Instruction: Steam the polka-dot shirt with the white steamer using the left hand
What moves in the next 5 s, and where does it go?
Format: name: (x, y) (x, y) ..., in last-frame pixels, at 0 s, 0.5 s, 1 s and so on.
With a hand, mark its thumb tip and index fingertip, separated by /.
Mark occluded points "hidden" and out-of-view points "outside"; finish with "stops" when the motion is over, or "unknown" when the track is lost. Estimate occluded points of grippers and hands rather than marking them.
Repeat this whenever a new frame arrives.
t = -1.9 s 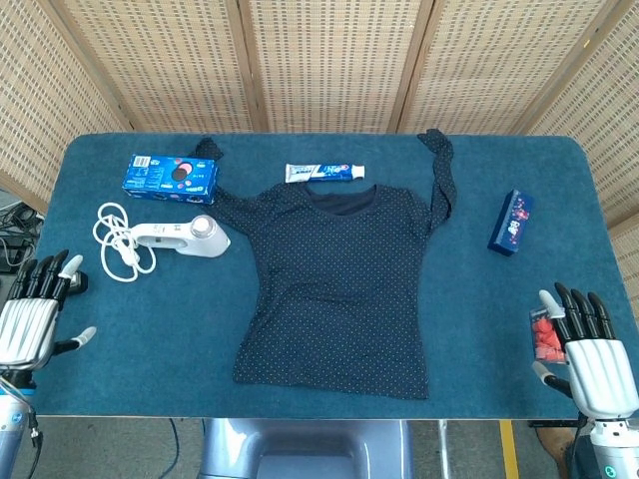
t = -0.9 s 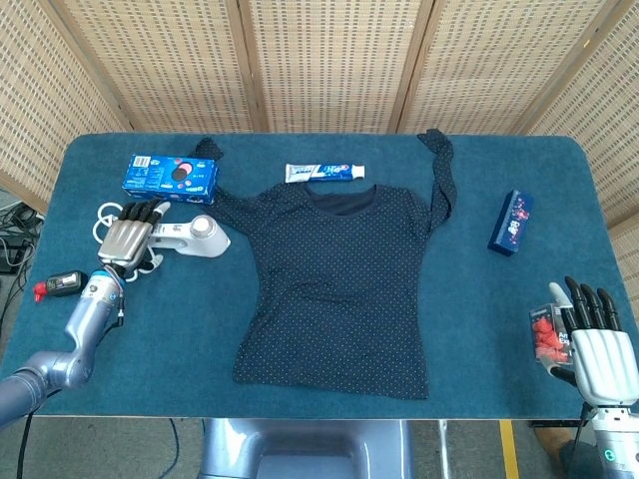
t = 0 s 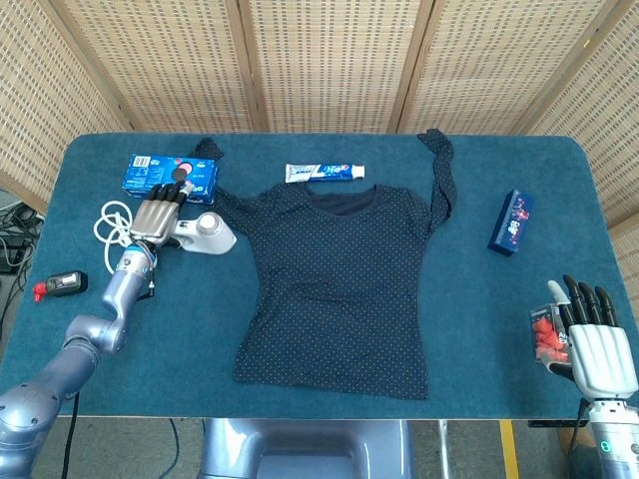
white handheld steamer: (186, 235) (189, 233) (189, 232) (187, 228) (182, 227) (186, 222) (227, 212) (277, 229) (302, 247) (312, 258) (322, 272)
left robot hand: (180, 242)/(192, 185) (183, 239)/(193, 182) (183, 237)/(195, 178) (181, 234)/(191, 205) (177, 233)/(183, 211) (182, 230)/(189, 208) (216, 220)/(226, 197) (269, 234)/(279, 214) (296, 252)/(307, 233) (305, 264)/(318, 245) (314, 277)/(328, 258)
right robot hand: (541, 353)/(550, 281) (542, 353)/(552, 281) (540, 354)/(550, 282) (539, 356)/(548, 283) (537, 357)/(546, 284) (536, 357)/(545, 284) (540, 356)/(550, 283) (547, 352)/(559, 280) (550, 351)/(565, 278) stops

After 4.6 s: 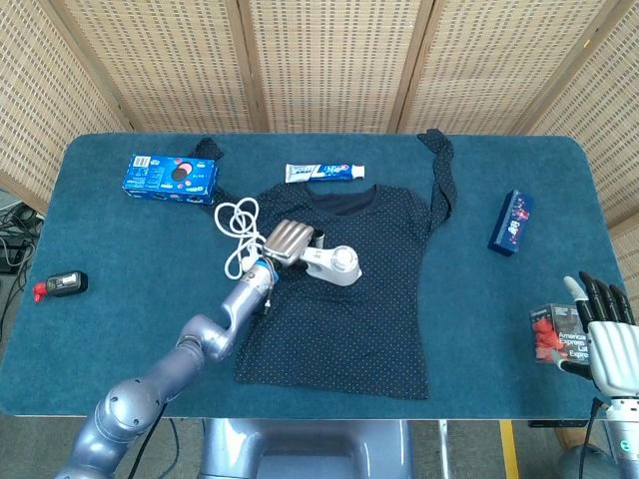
white handheld steamer: (313, 259) (324, 275) (333, 298) (338, 324) (335, 333) (315, 309) (310, 312) (310, 326) (309, 340) (288, 317) (289, 329)
left robot hand: (307, 265)/(319, 246) (316, 280)/(330, 261) (324, 300)/(341, 284) (328, 324)/(348, 312) (322, 333)/(345, 321) (305, 310)/(324, 297) (299, 314)/(320, 300) (298, 328)/(321, 314) (295, 340)/(318, 329) (274, 318)/(295, 306) (275, 330)/(298, 318)
right robot hand: (552, 350)/(567, 277) (552, 350)/(567, 277) (551, 350)/(566, 278) (551, 351)/(566, 278) (550, 353)/(565, 279) (547, 354)/(561, 280) (545, 355)/(559, 281) (544, 356)/(558, 281) stops

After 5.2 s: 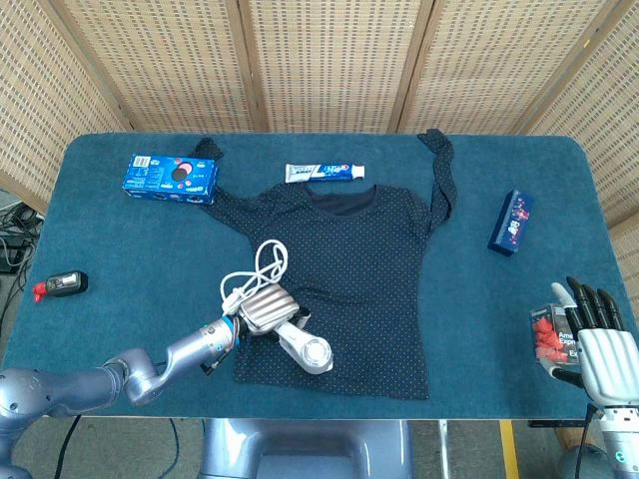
white handheld steamer: (293, 336) (299, 347) (273, 328) (268, 336) (265, 350) (244, 325) (209, 265) (176, 226) (169, 225) (182, 235) (184, 235)
left robot hand: (278, 337)/(302, 325) (284, 347)/(307, 336) (258, 329)/(280, 316) (254, 337)/(276, 325) (250, 350)/(274, 338) (230, 327)/(251, 312) (198, 271)/(213, 250) (167, 235)/(175, 211) (163, 233)/(167, 198) (180, 242)/(183, 176) (181, 249)/(186, 181)
right robot hand: (541, 358)/(554, 283) (541, 358)/(555, 283) (540, 359)/(553, 284) (541, 359)/(554, 284) (541, 358)/(555, 283) (541, 359)/(554, 284) (539, 360)/(551, 286) (536, 362)/(546, 288) (533, 362)/(542, 288) stops

